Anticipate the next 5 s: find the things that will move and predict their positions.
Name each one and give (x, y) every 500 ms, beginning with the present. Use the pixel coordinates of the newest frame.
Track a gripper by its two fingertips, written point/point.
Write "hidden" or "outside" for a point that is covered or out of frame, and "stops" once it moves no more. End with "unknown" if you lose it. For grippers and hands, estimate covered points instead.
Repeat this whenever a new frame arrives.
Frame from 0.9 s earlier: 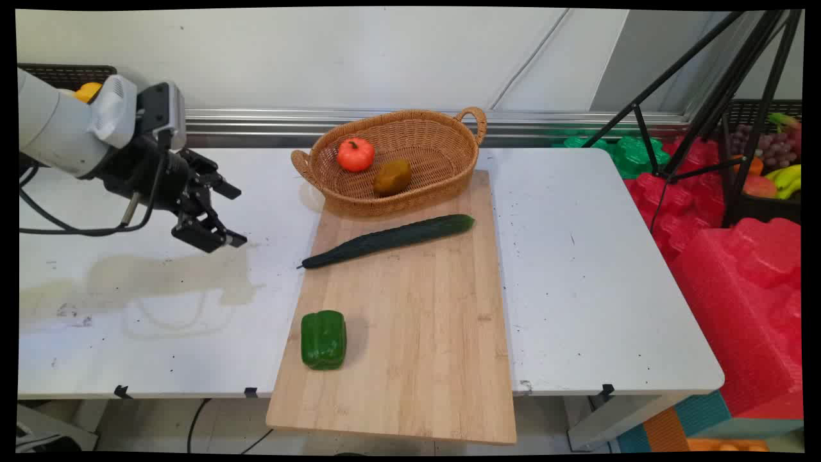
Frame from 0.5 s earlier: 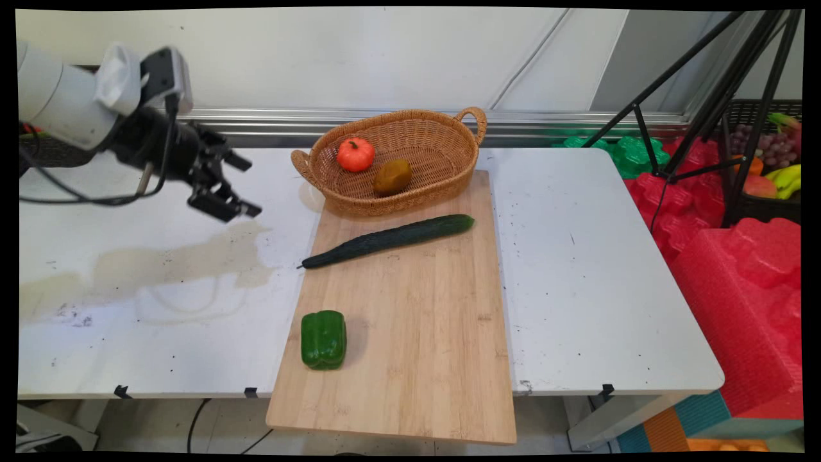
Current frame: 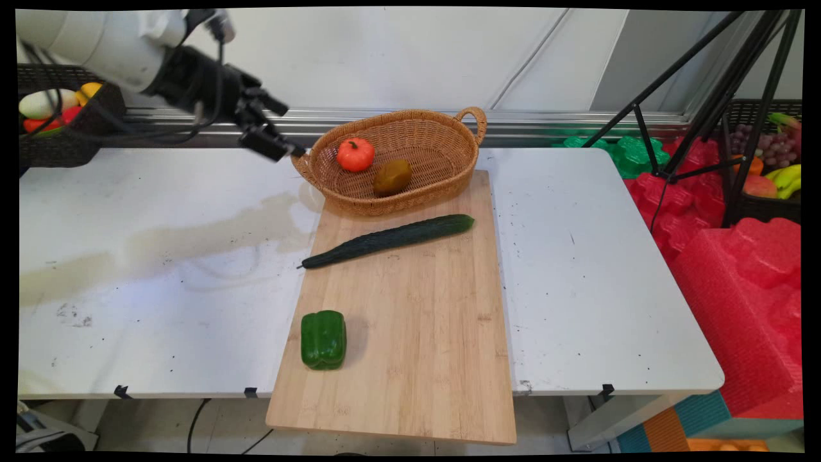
brown kiwi: (393, 177) (393, 177) (393, 177) (393, 177) (393, 177) (393, 171) (395, 153) (397, 135) (400, 123) (399, 145) (400, 179)
black robot gripper: (304, 153)/(286, 110) (347, 130)/(327, 91) (380, 141)/(361, 107) (395, 161)/(378, 128) (404, 178)/(389, 148) (404, 180)/(392, 152) (405, 163)/(392, 138) (406, 145)/(393, 125) (408, 134)/(395, 114) (404, 159)/(393, 134) (404, 194)/(394, 167)

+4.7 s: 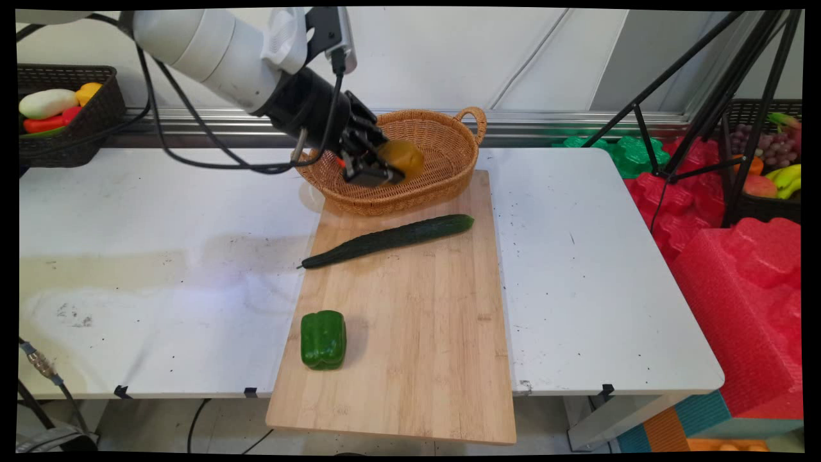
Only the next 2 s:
brown kiwi: (398, 160) (402, 196) (407, 231) (413, 263) (421, 281)
black robot gripper: (402, 176)/(391, 148) (405, 210)/(396, 184) (409, 245)/(402, 219) (416, 277)/(408, 252) (423, 294)/(416, 269)

